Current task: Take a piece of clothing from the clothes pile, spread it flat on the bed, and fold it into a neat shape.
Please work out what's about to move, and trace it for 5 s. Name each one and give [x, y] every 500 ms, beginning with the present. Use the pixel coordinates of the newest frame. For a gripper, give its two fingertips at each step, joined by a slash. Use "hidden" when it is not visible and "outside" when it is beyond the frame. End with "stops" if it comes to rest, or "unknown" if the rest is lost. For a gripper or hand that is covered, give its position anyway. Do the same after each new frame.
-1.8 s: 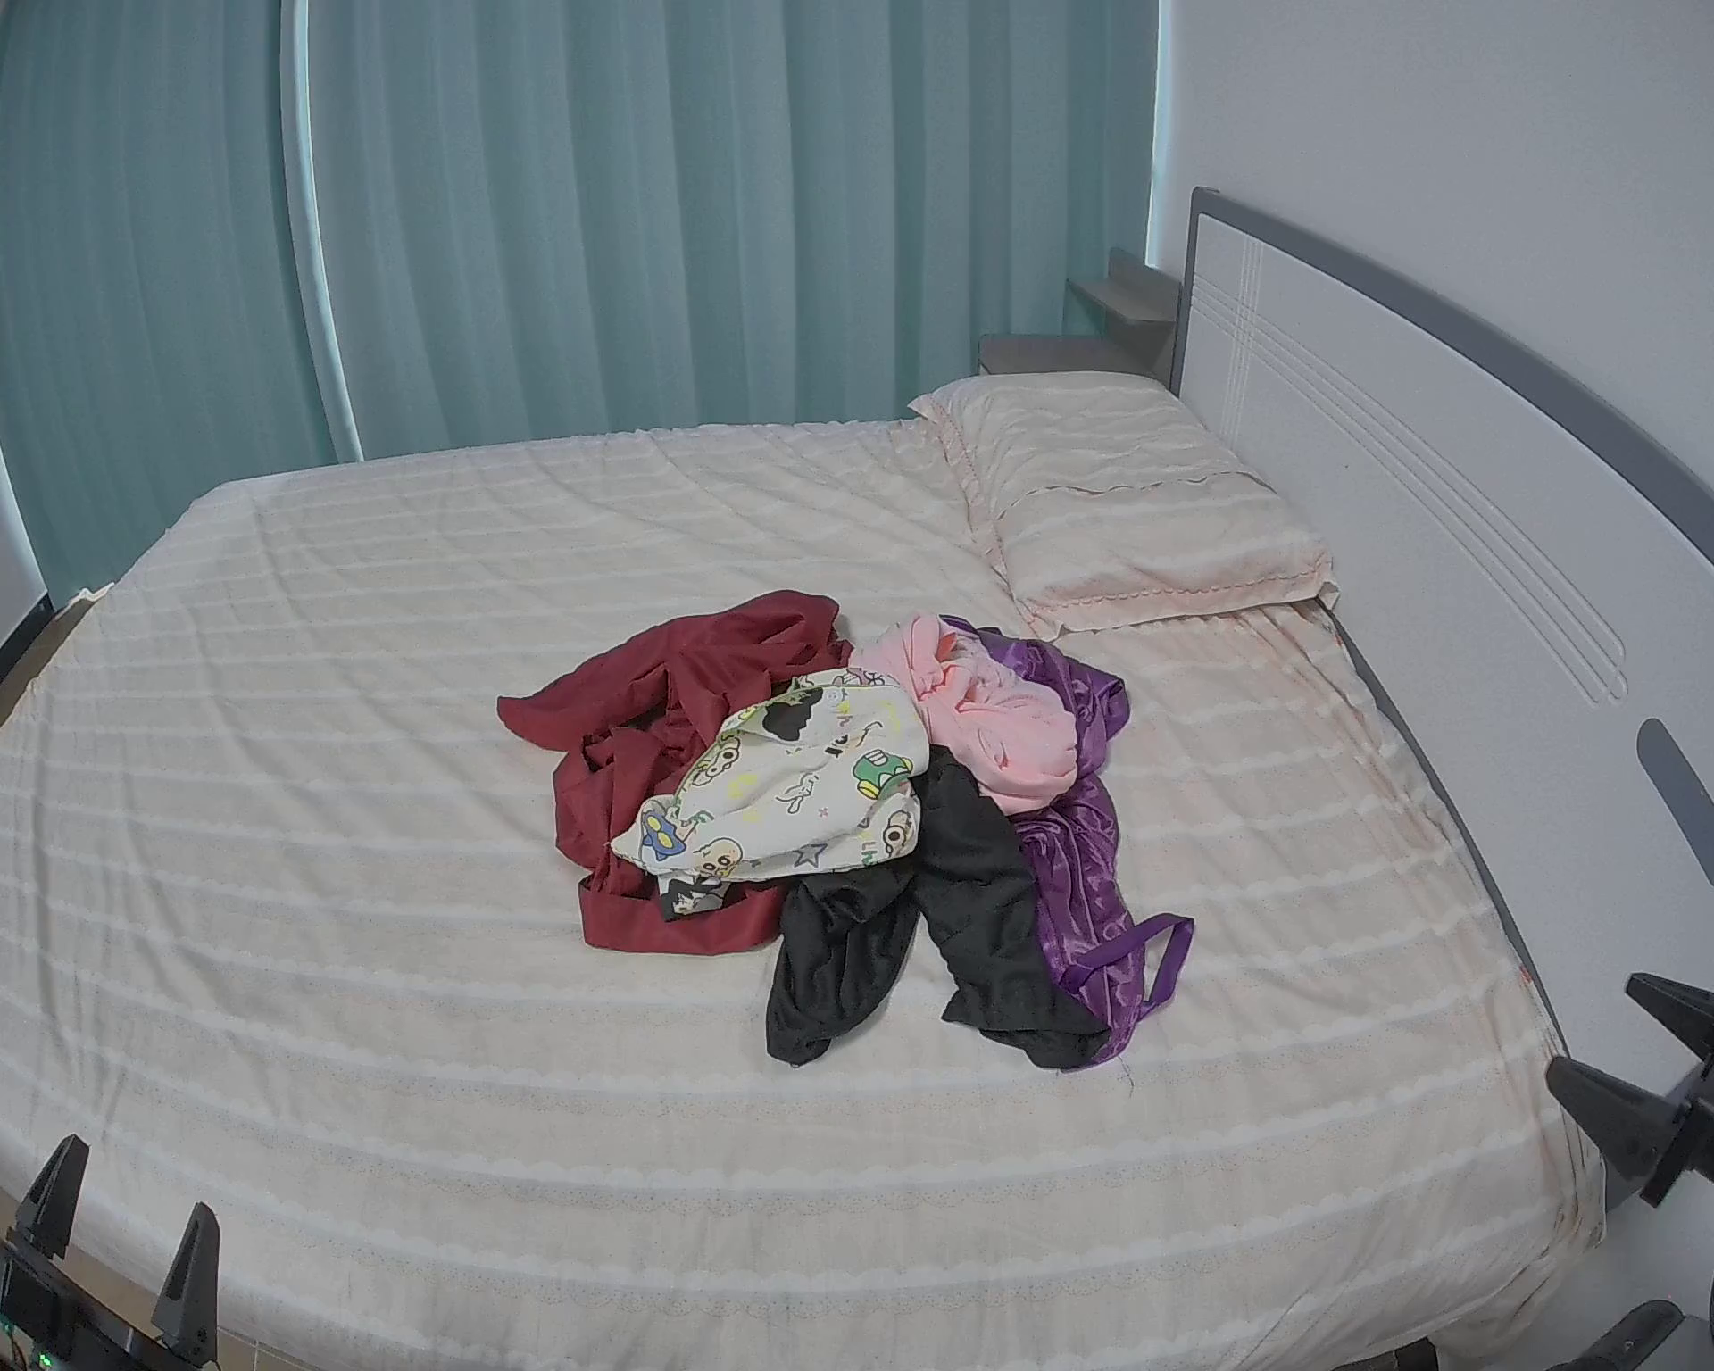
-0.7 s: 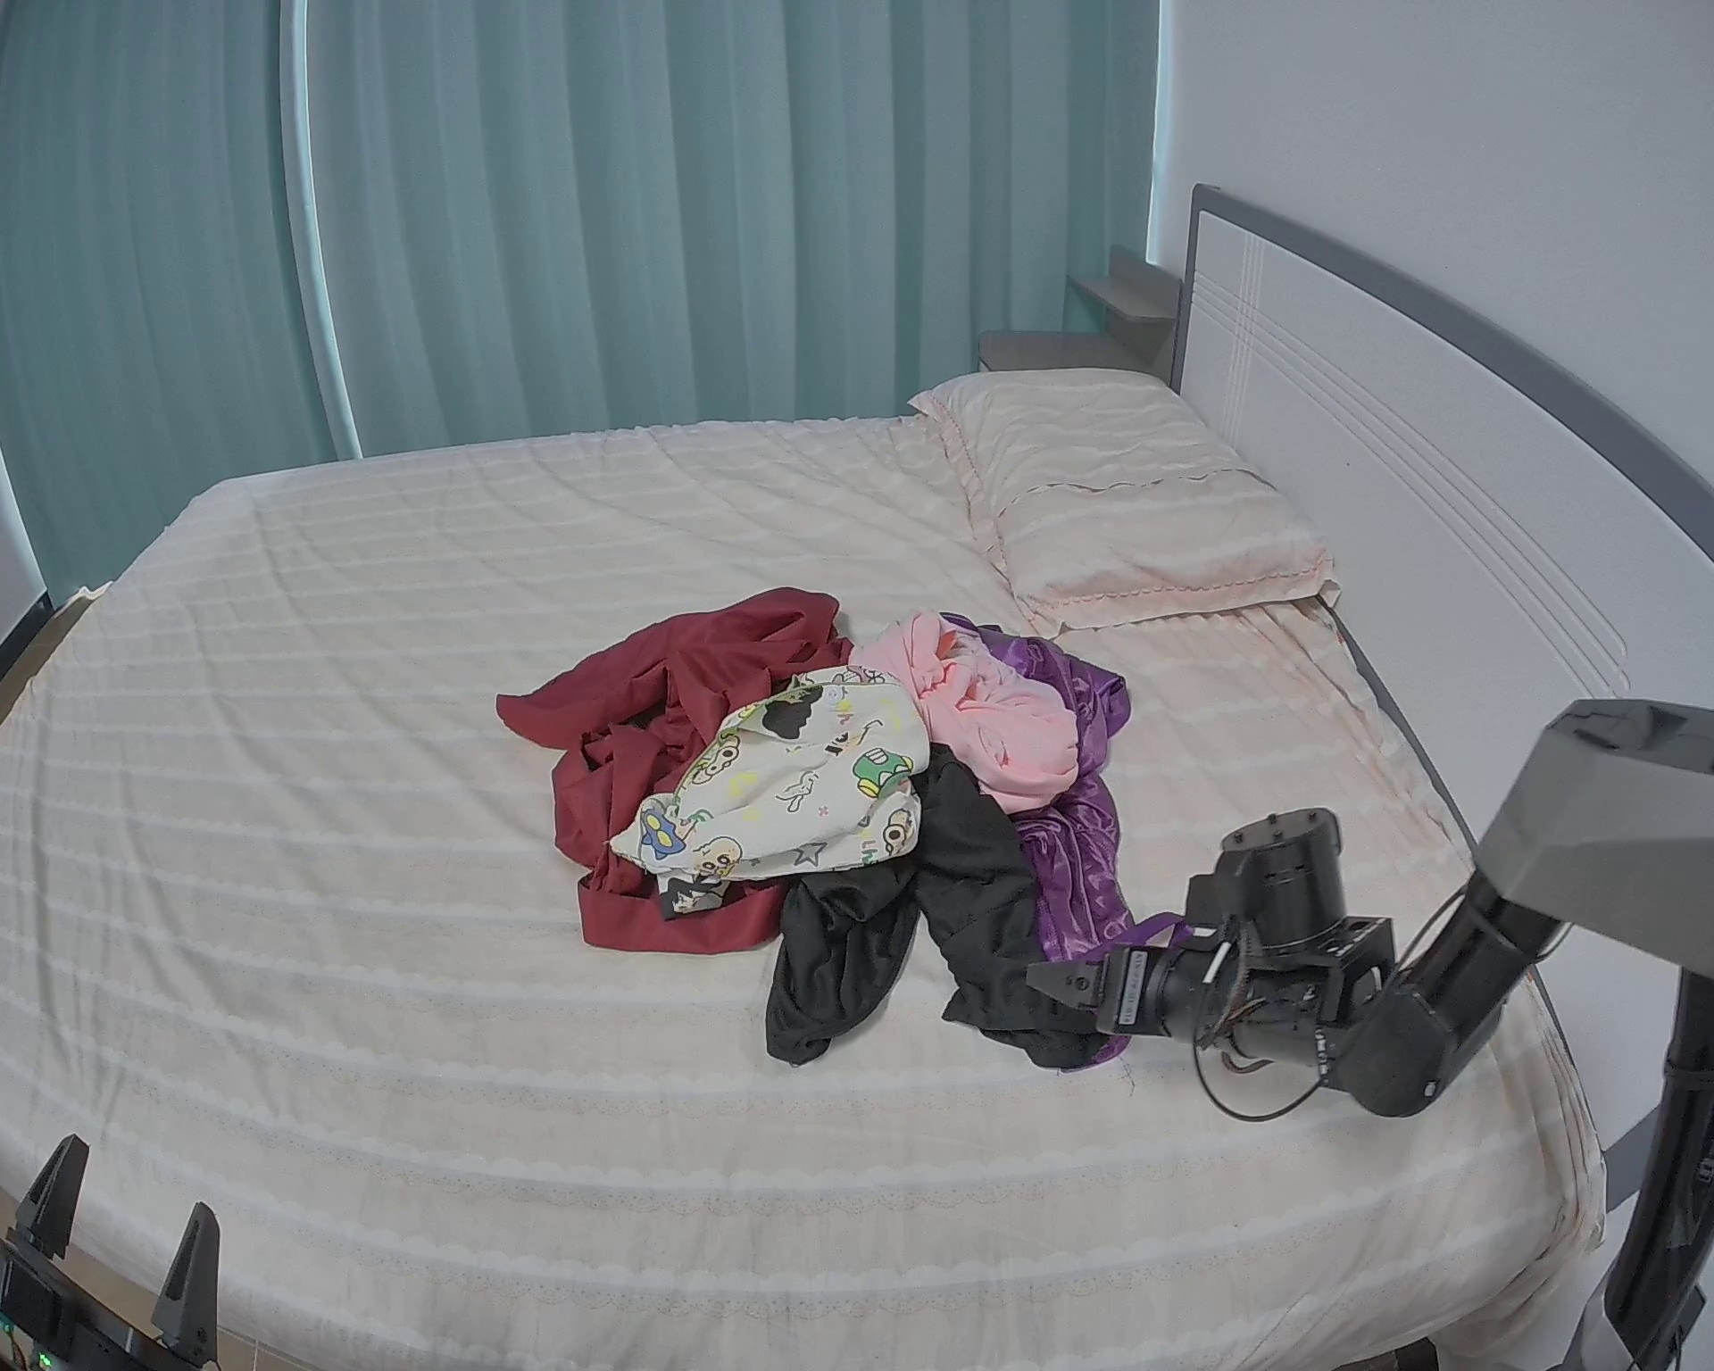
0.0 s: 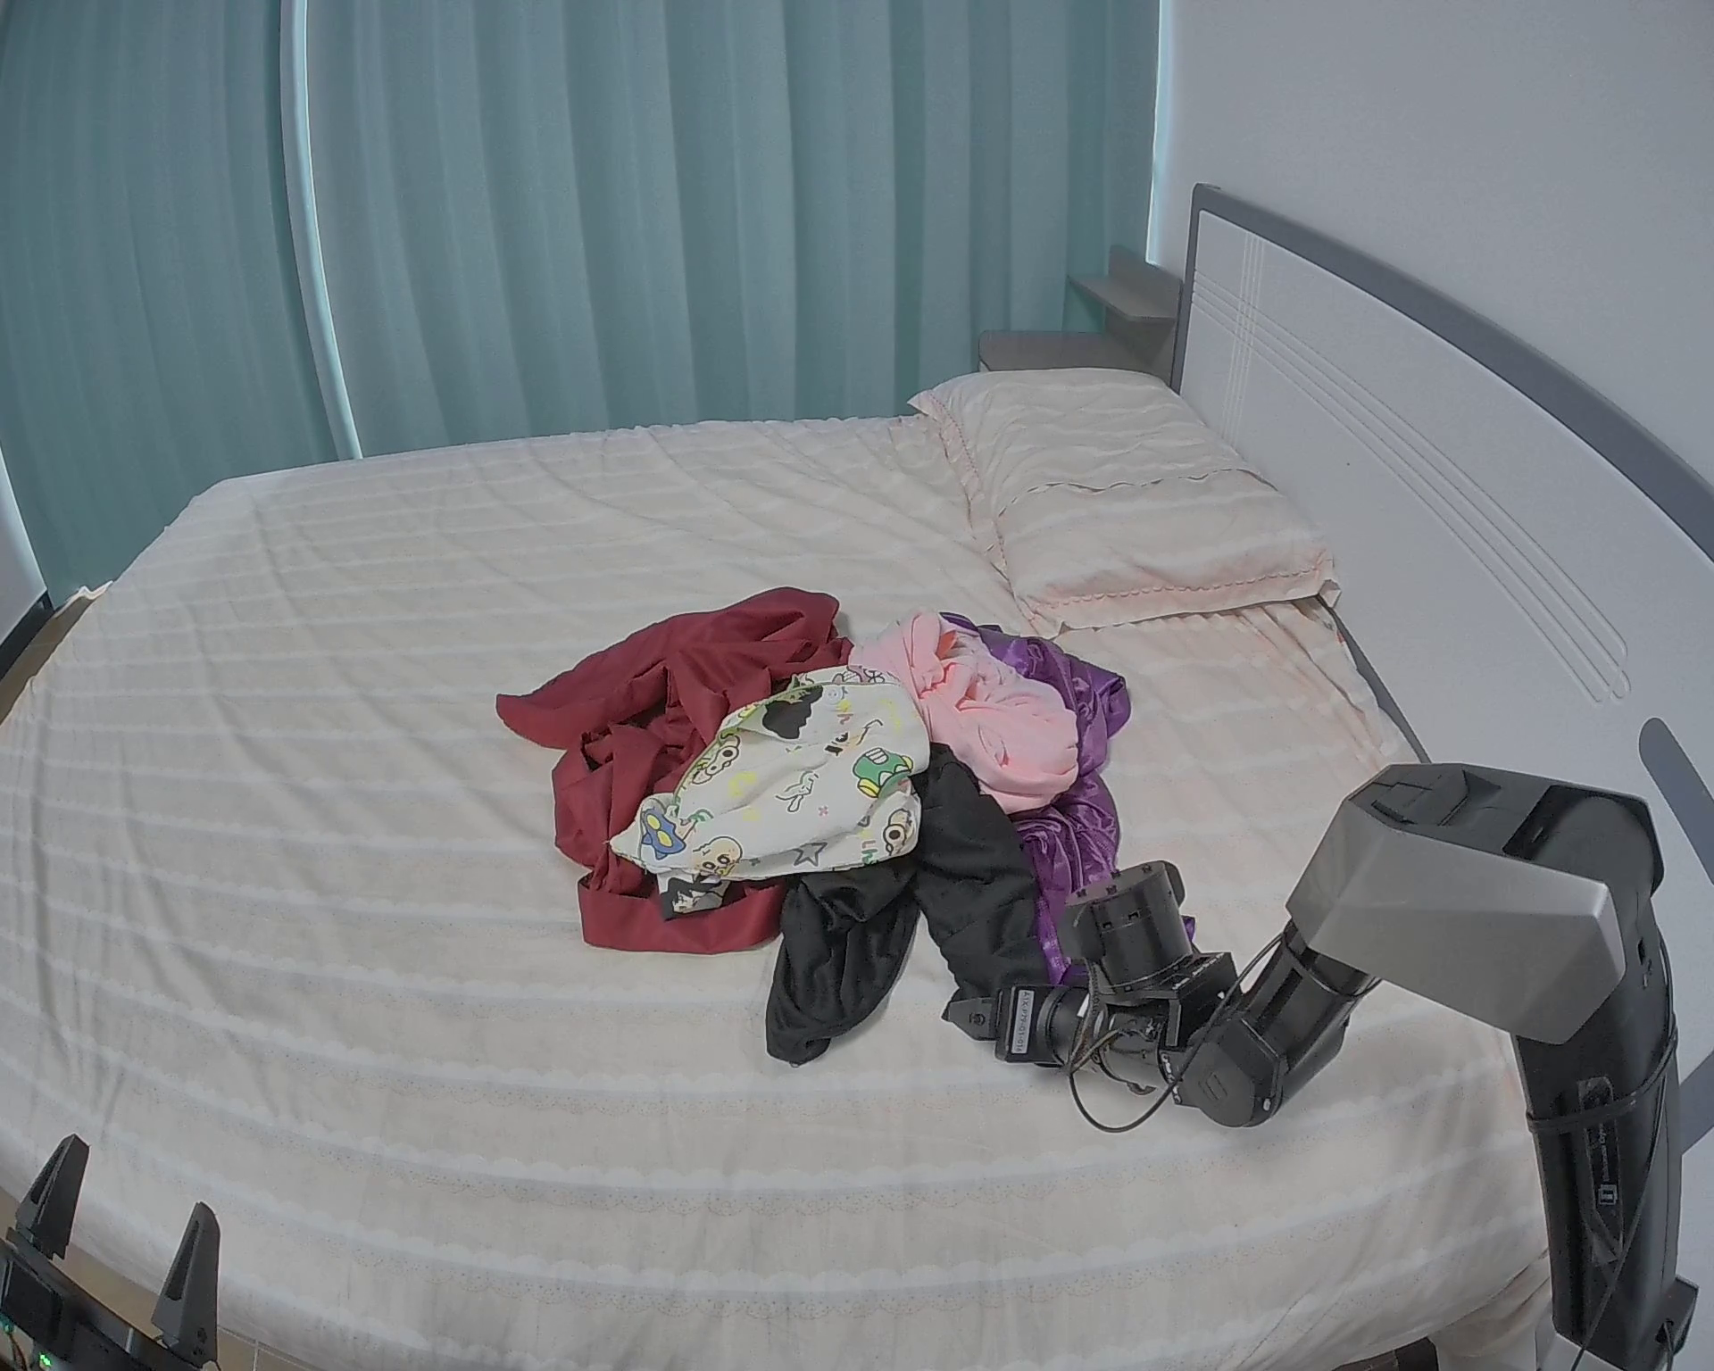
black T-shirt: [937, 916] [939, 925] [961, 947] [981, 963] stops
robot's left gripper: [81, 1141]/[202, 1206] [81, 1141]/[202, 1206] [81, 1141]/[202, 1206] [81, 1141]/[202, 1206] [81, 1141]/[203, 1207] [80, 1139]/[205, 1209] [11, 1051]/[113, 1126] [171, 1066]/[290, 1170] [360, 1058]/[476, 1137] [553, 1055]/[685, 1066] [674, 1019]/[802, 998]
robot's right gripper: [961, 1004]/[1073, 1009] [1007, 1014]/[1015, 1014] [1056, 1079]/[1063, 1081] [1141, 1093]/[1147, 1094] [1158, 1119]/[1163, 1120] [1160, 1109]/[1165, 1110] stops

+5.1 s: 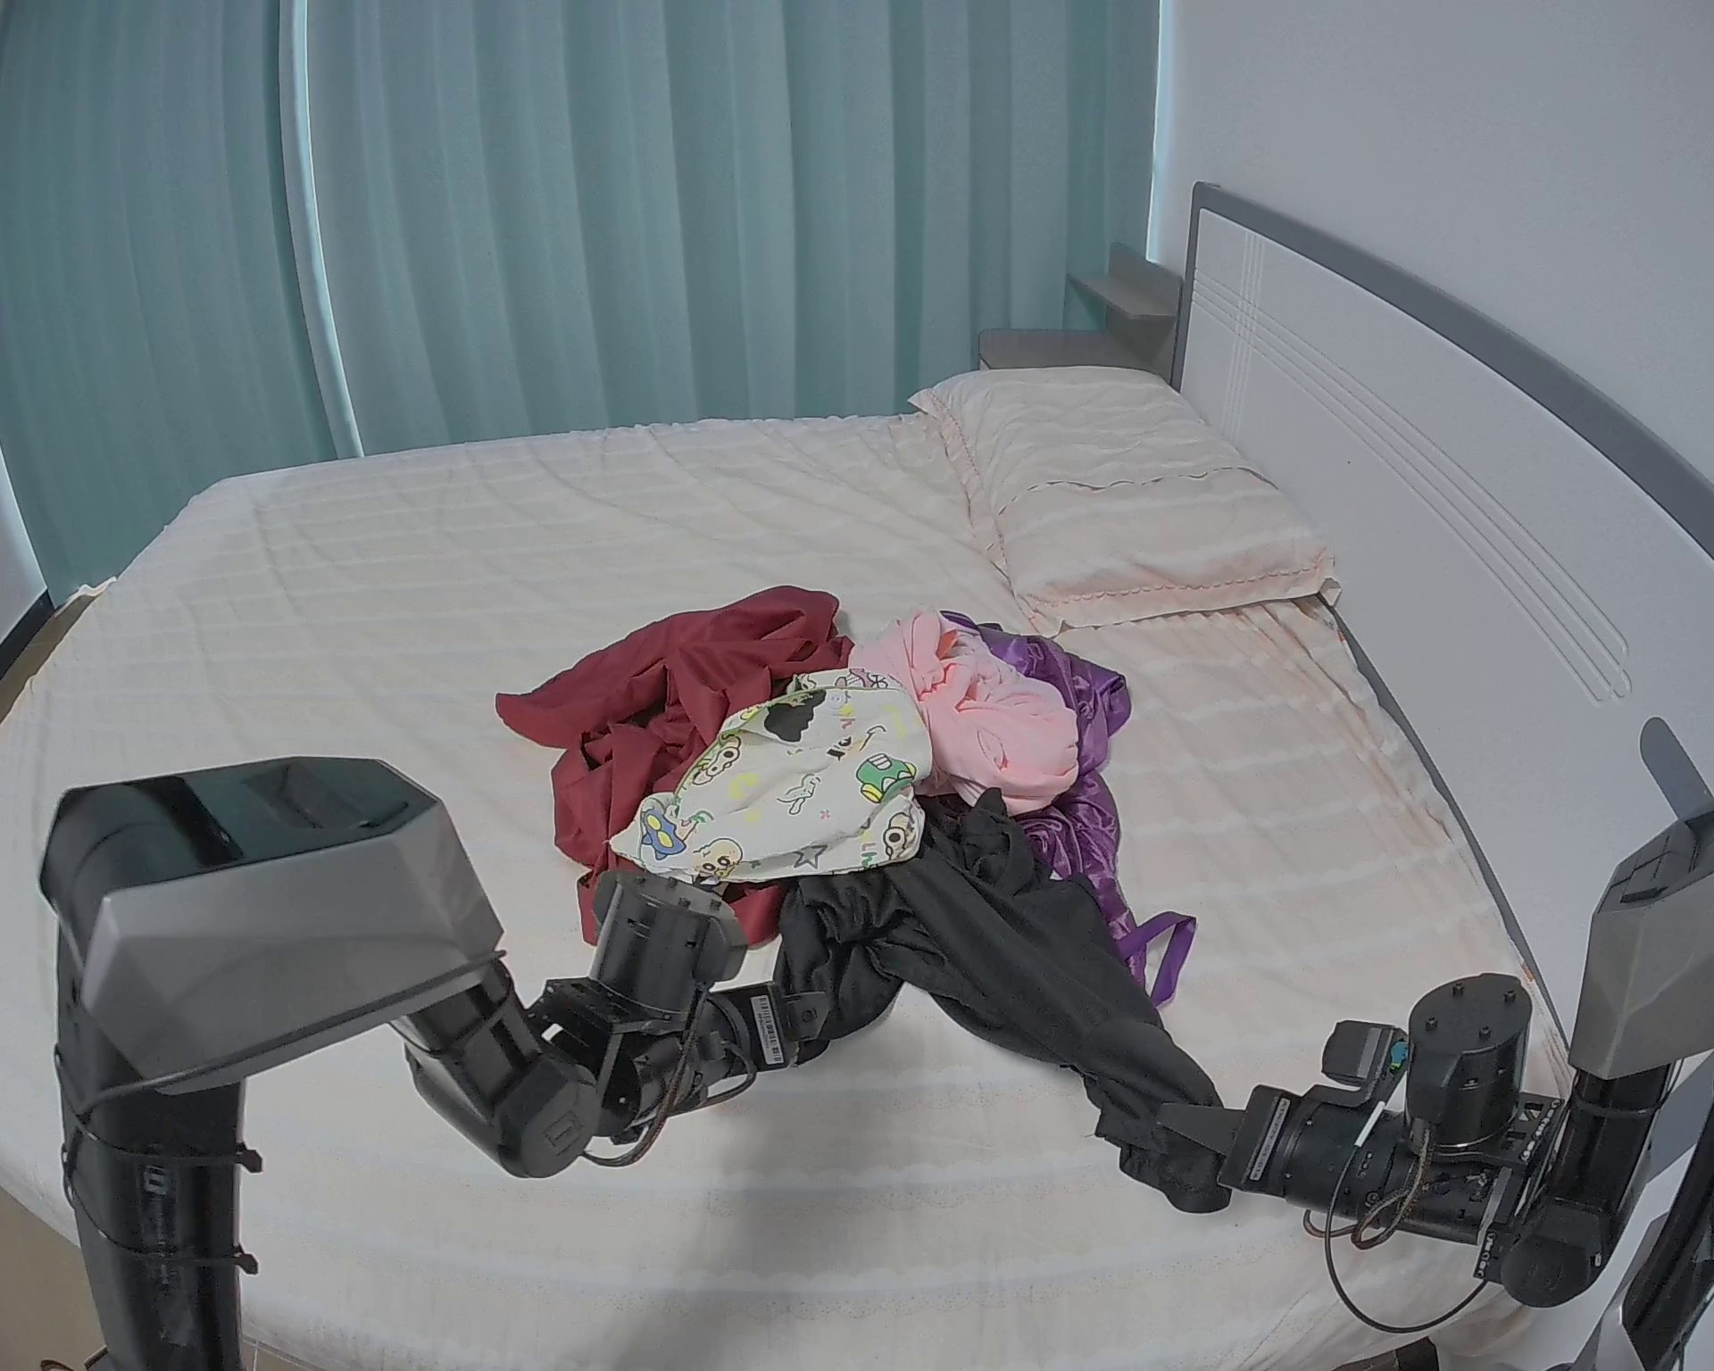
black T-shirt: [986, 967] [986, 968] [988, 974] [988, 972] [964, 943] [962, 947] [954, 944] [949, 946] stops
robot's left gripper: [689, 1021]/[814, 1000] [745, 1023]/[863, 1003] [799, 1023]/[806, 1022] [759, 1006]/[767, 1003] [615, 891]/[621, 887] [576, 881]/[582, 876] [574, 896]/[579, 890] [573, 895]/[578, 889] [553, 873]/[558, 867] [554, 885]/[559, 880] [555, 887]/[560, 881]
robot's right gripper: [1166, 1109]/[1172, 1111] [1165, 1116]/[1170, 1117] [1162, 1126]/[1167, 1127] [1156, 1103]/[1162, 1105] [1255, 801]/[1257, 804] [1261, 829]/[1263, 832] [1263, 837]/[1265, 840] stops

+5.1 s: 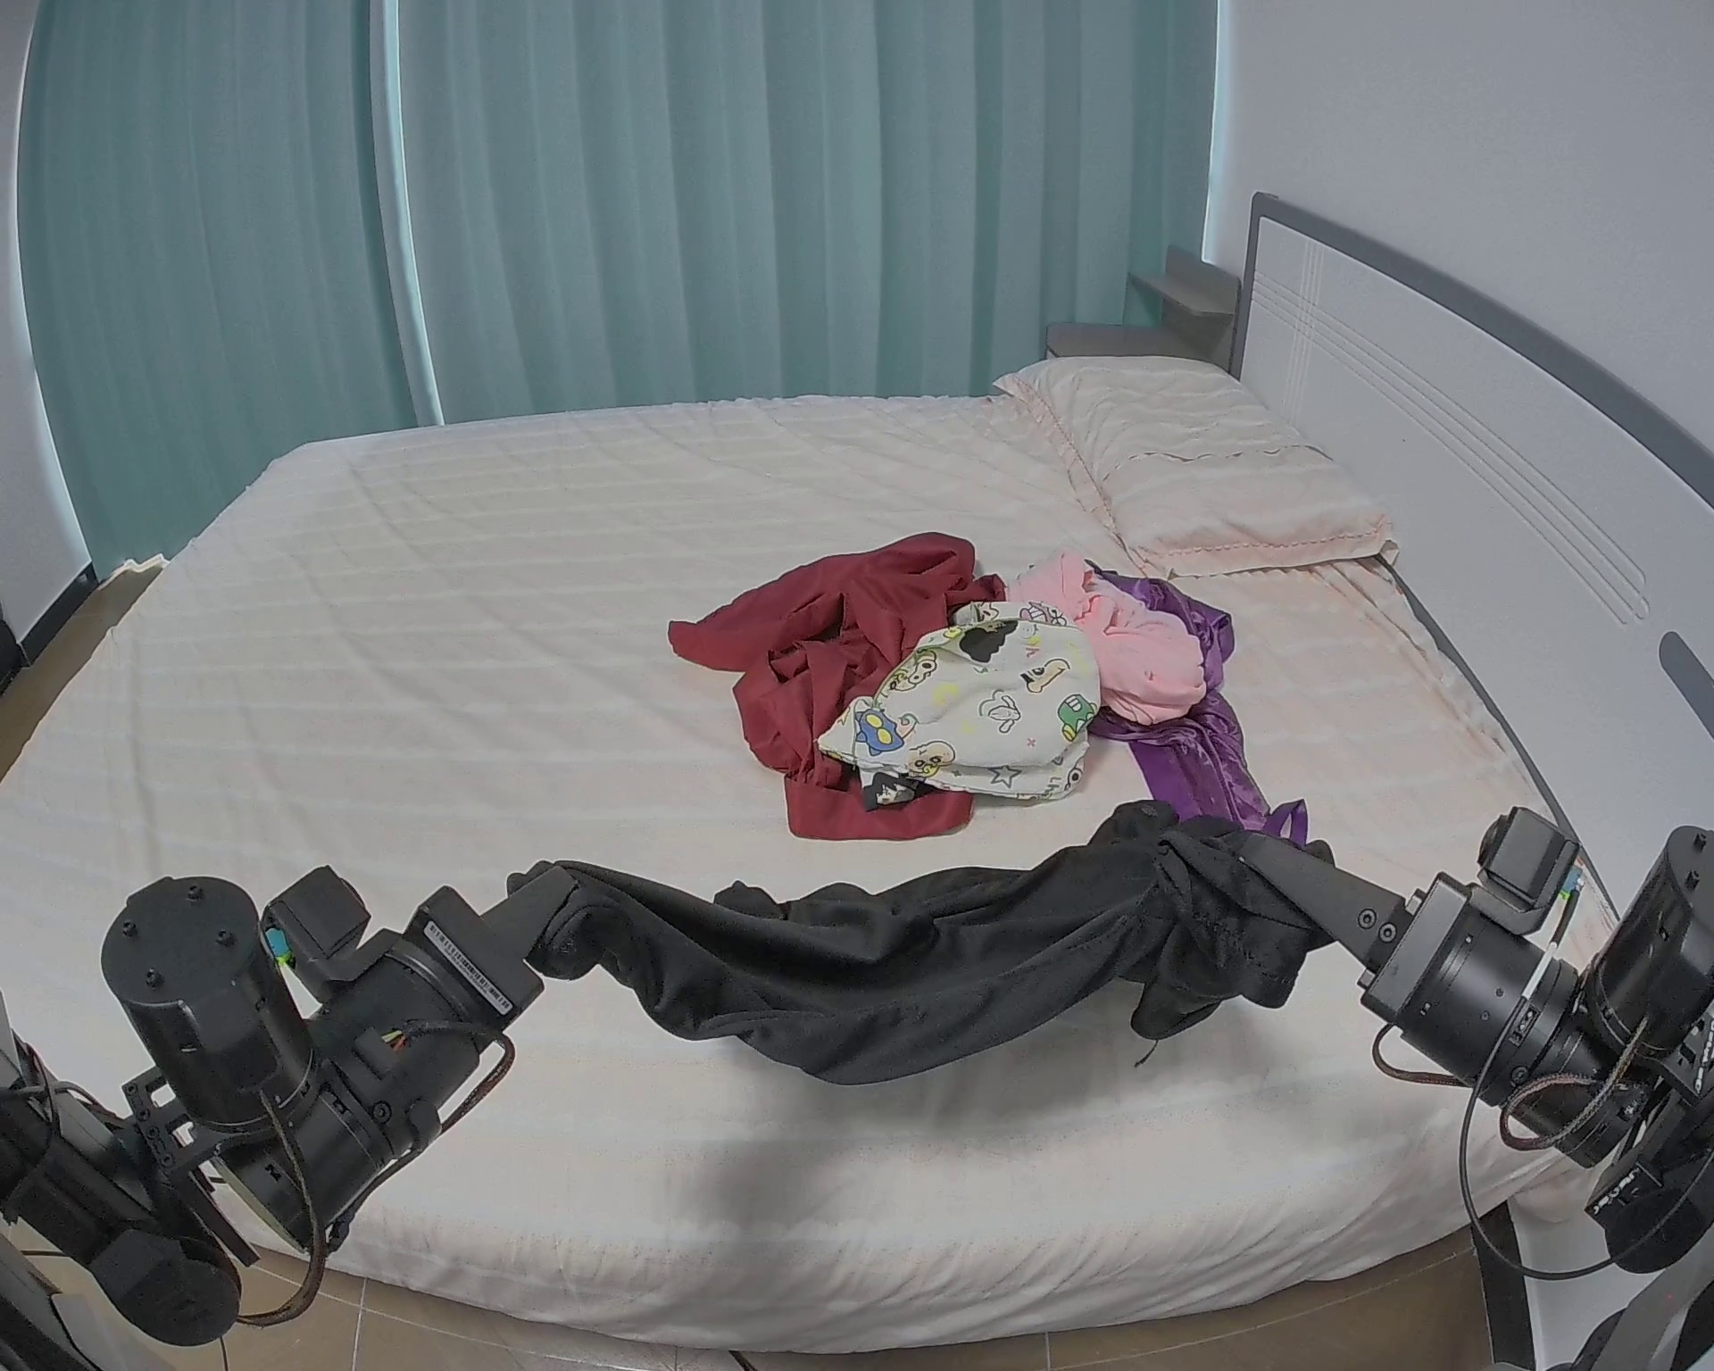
black T-shirt: [945, 953] [943, 957] [949, 959] [960, 962] [963, 969] [960, 977] [964, 977] [972, 971] [968, 922] [956, 843] [931, 789]
robot's left gripper: [554, 885]/[558, 879] [552, 887]/[557, 882] [538, 870]/[542, 864] [530, 859]/[534, 853] [528, 856]/[532, 850] [524, 853]/[529, 847] [523, 851]/[527, 845] [526, 896]/[530, 891] [464, 847]/[468, 842] [398, 763]/[403, 756] [390, 625]/[395, 617]
robot's right gripper: [1257, 843]/[1259, 846] [1257, 840]/[1260, 842] [1256, 838]/[1259, 841] [1251, 844]/[1254, 846] [1246, 843]/[1249, 846] [1242, 845]/[1245, 848] [1261, 830]/[1263, 832] [1310, 870]/[1312, 872] [1490, 791]/[1485, 792] [1616, 330]/[1612, 340] [1407, 301]/[1409, 310]

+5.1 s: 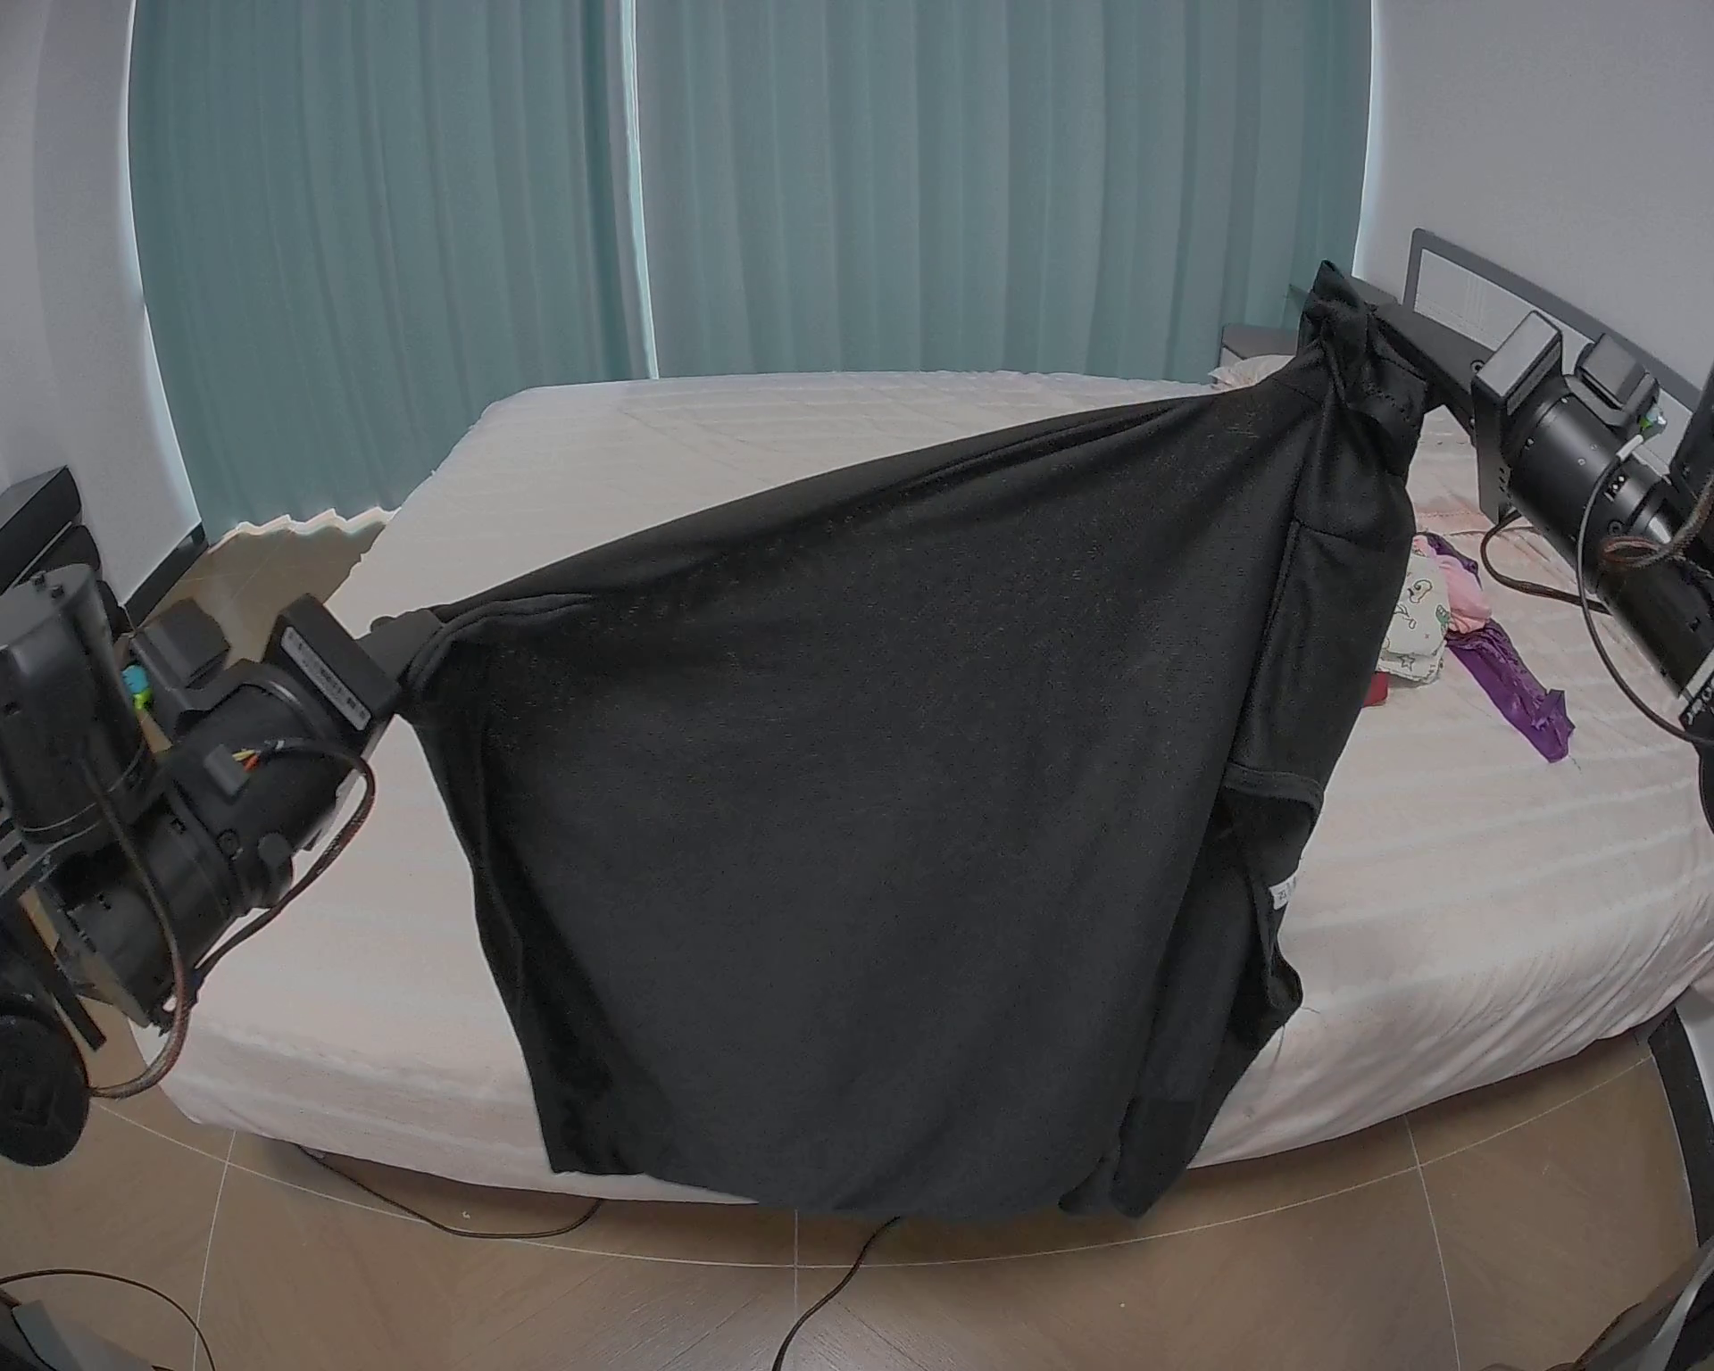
black T-shirt: [924, 782] [948, 803] [964, 902] [953, 992] [948, 1028] [948, 1028] [948, 1028] [949, 1028] stops
robot's left gripper: [421, 633]/[426, 625] [514, 621]/[519, 614] [593, 699]/[599, 693] [580, 786]/[662, 713] [551, 837]/[635, 764] [537, 964]/[617, 879] [587, 1015]/[659, 922] [583, 1030]/[656, 939] [582, 1042]/[654, 952] [581, 1055]/[656, 968] [576, 1067]/[657, 988]
robot's right gripper: [1389, 314]/[1391, 322] [1315, 356]/[1318, 363] [1247, 483]/[1251, 489] [1166, 590]/[1221, 654] [1188, 705]/[1263, 763] [1159, 840]/[1253, 864] [1131, 902]/[1234, 897] [1200, 900]/[1206, 900] [1248, 865]/[1262, 869] [1199, 858]/[1276, 885] [1256, 859]/[1261, 861]

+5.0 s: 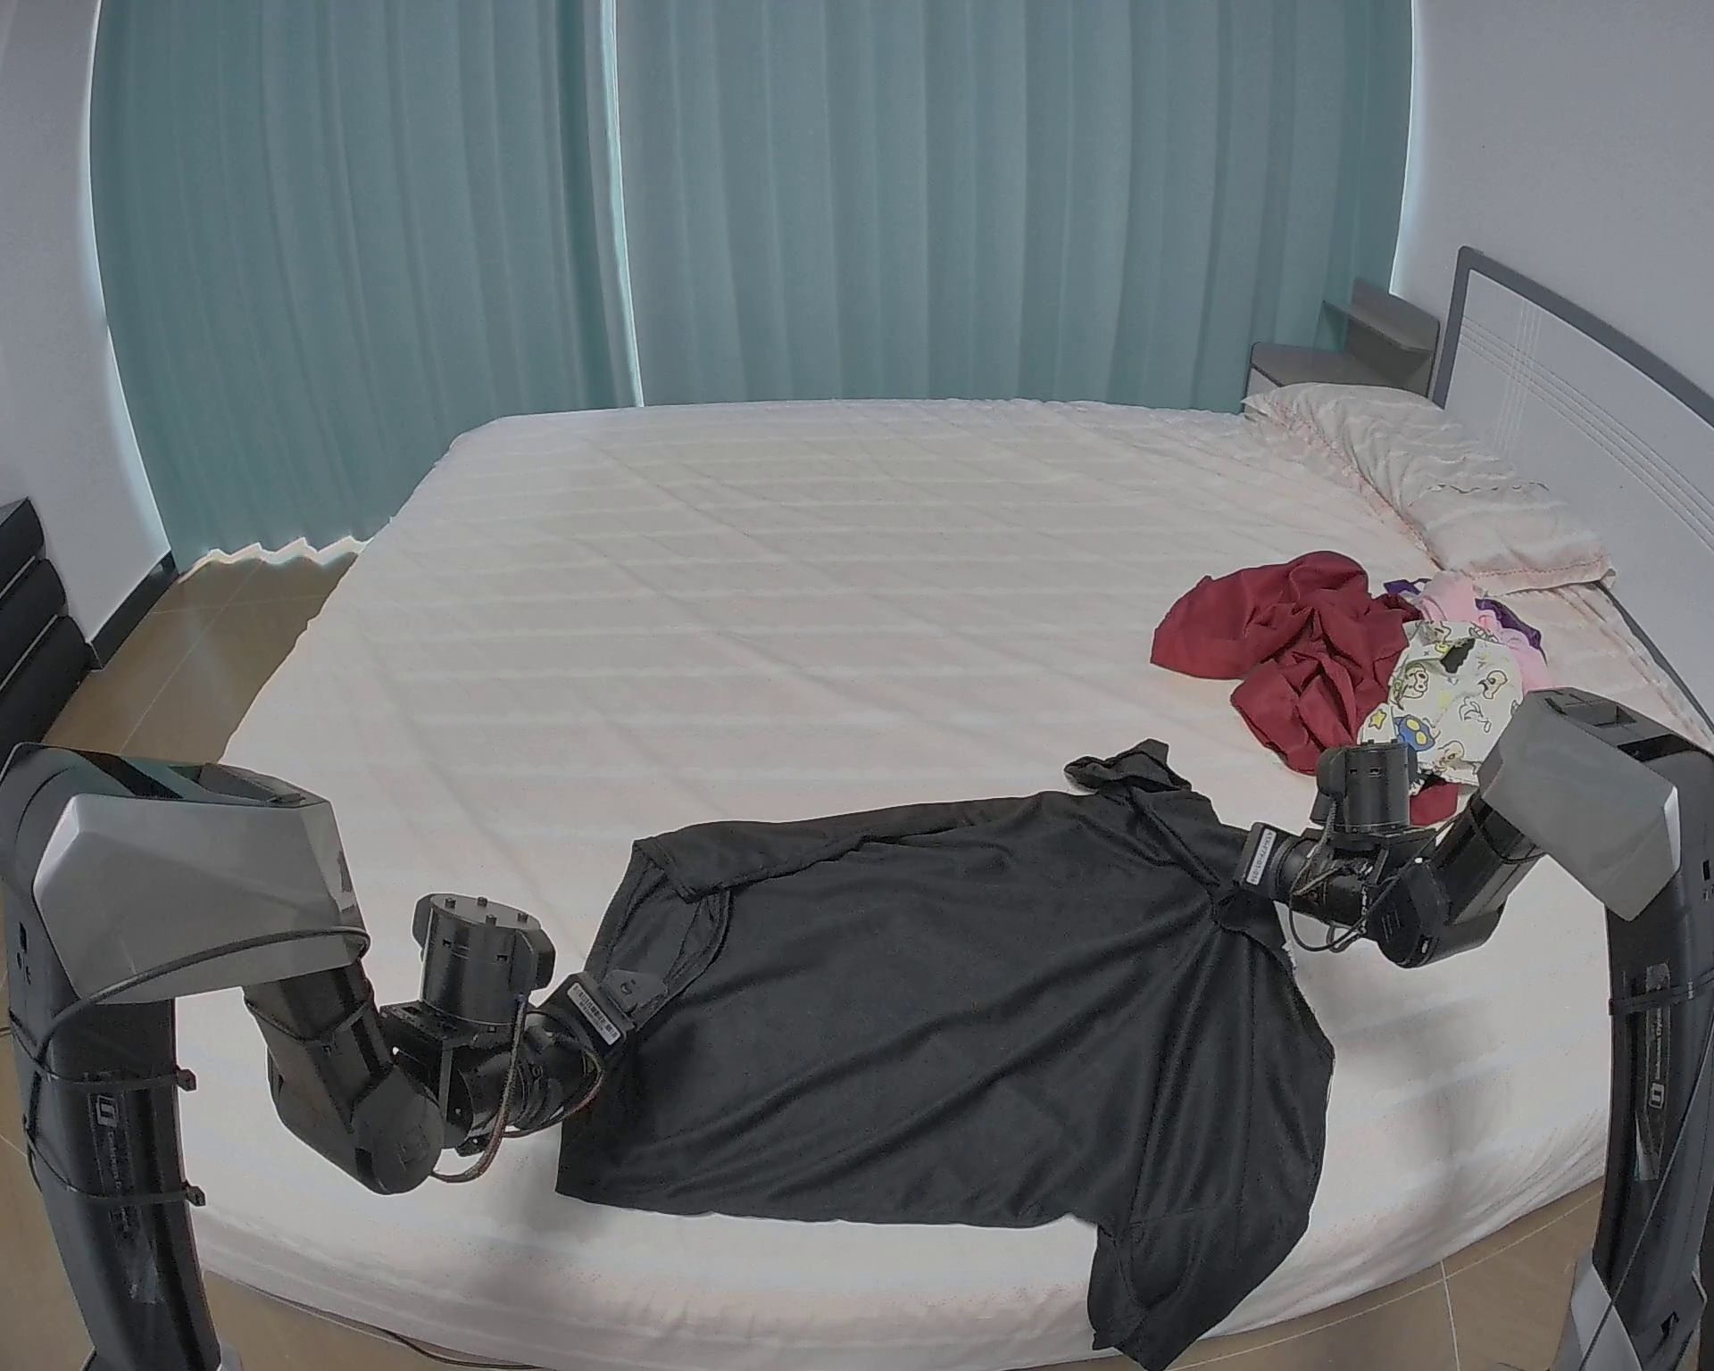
robot's left gripper: [576, 1067]/[657, 988] [546, 1124]/[647, 1073] [542, 1156]/[650, 1123] [581, 1164]/[588, 1162] [507, 1180]/[514, 1179] [508, 1176]/[515, 1175] [512, 1196]/[519, 1195] [513, 1203]/[520, 1202] stops
robot's right gripper: [1256, 859]/[1261, 861] [1255, 844]/[1332, 886] [1245, 847]/[1321, 893] [1226, 845]/[1306, 890] [1191, 864]/[1282, 888] [1193, 898]/[1292, 896] [1298, 870]/[1387, 884] [1295, 843]/[1380, 869] [1225, 860]/[1317, 877] [1314, 824]/[1397, 852] [1327, 807]/[1401, 850]

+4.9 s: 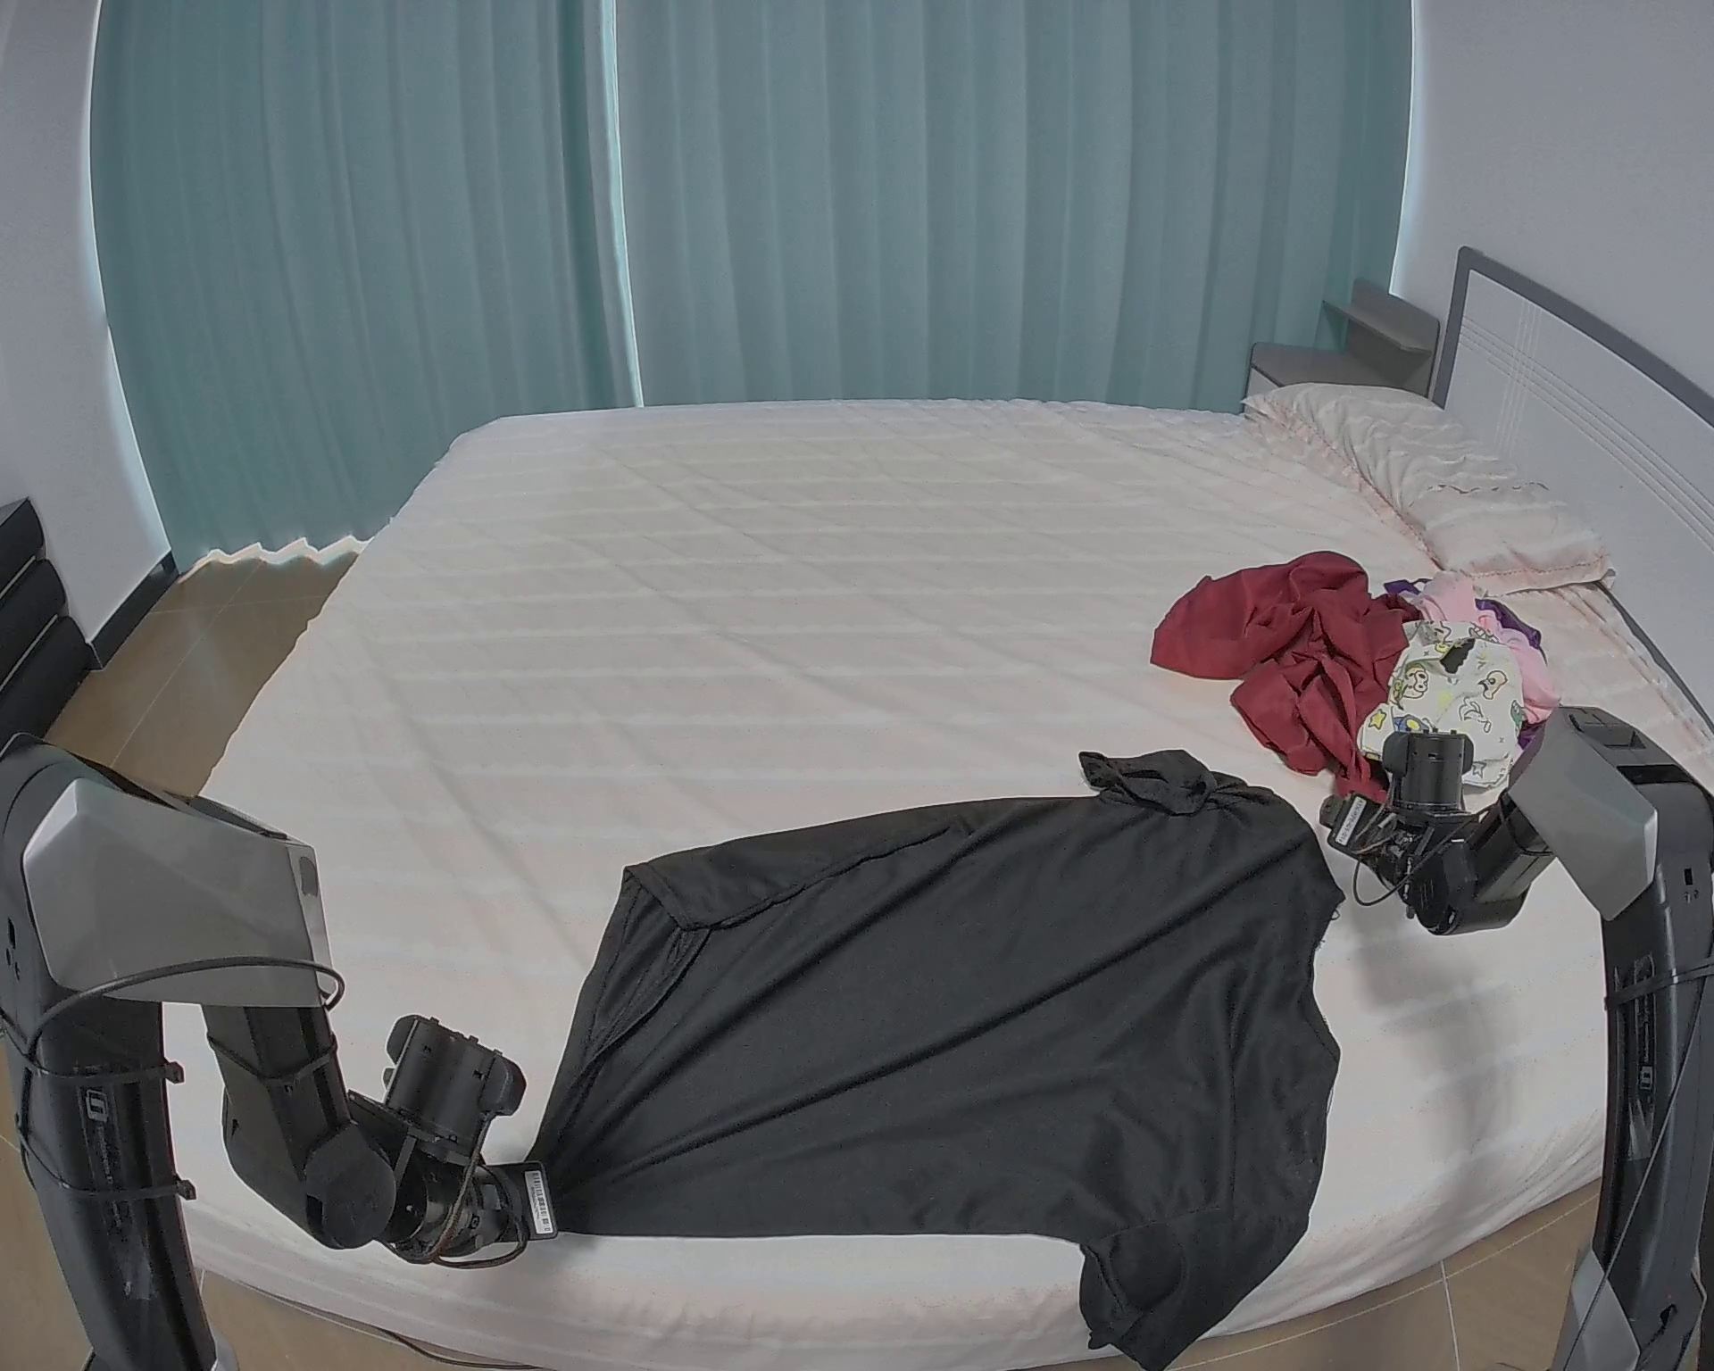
black T-shirt: [972, 1028] [972, 1028] [972, 1028] [967, 1028] [931, 1040] [915, 1085] [910, 1121] [910, 1127] [910, 1127] [898, 1112] [875, 1100]
robot's left gripper: [517, 1210]/[523, 1210] [466, 1208]/[581, 1197] [468, 1132]/[580, 1104] [492, 1110]/[596, 1063] [512, 1119]/[616, 1071] [519, 1097]/[615, 1037] [524, 1038]/[612, 961] [568, 1014]/[658, 943] [605, 998]/[641, 971] [569, 881]/[573, 877] [520, 791]/[524, 787]
robot's right gripper: [1335, 806]/[1411, 846] [1320, 824]/[1393, 873] [1330, 883]/[1392, 959] [1317, 917]/[1371, 996] [1291, 942]/[1349, 1018] stops

